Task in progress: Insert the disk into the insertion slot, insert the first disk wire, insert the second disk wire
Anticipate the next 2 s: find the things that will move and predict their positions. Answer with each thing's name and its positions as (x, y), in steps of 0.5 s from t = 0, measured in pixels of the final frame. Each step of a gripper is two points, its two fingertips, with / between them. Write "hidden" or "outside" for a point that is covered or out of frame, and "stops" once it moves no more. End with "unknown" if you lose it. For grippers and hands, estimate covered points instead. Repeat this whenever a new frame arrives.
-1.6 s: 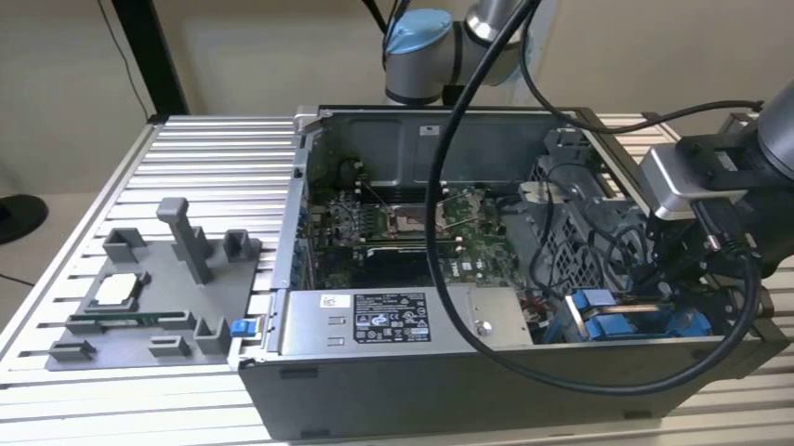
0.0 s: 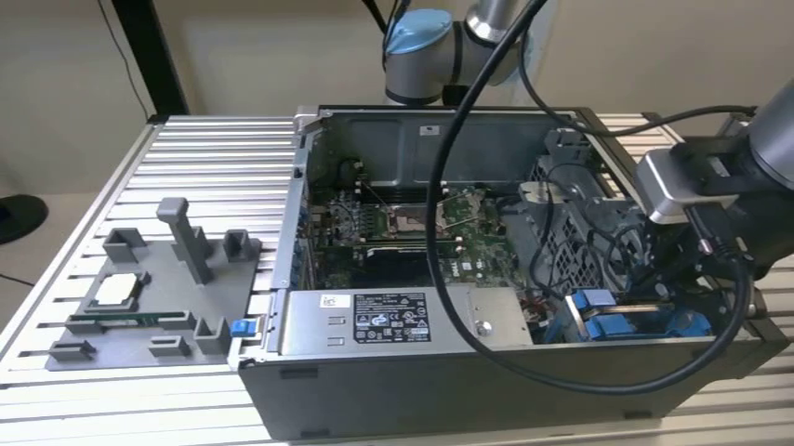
gripper: (652, 285)/(652, 285) (651, 287)/(651, 287) (649, 289)/(649, 289) (640, 255)/(670, 319) (643, 236)/(682, 318)

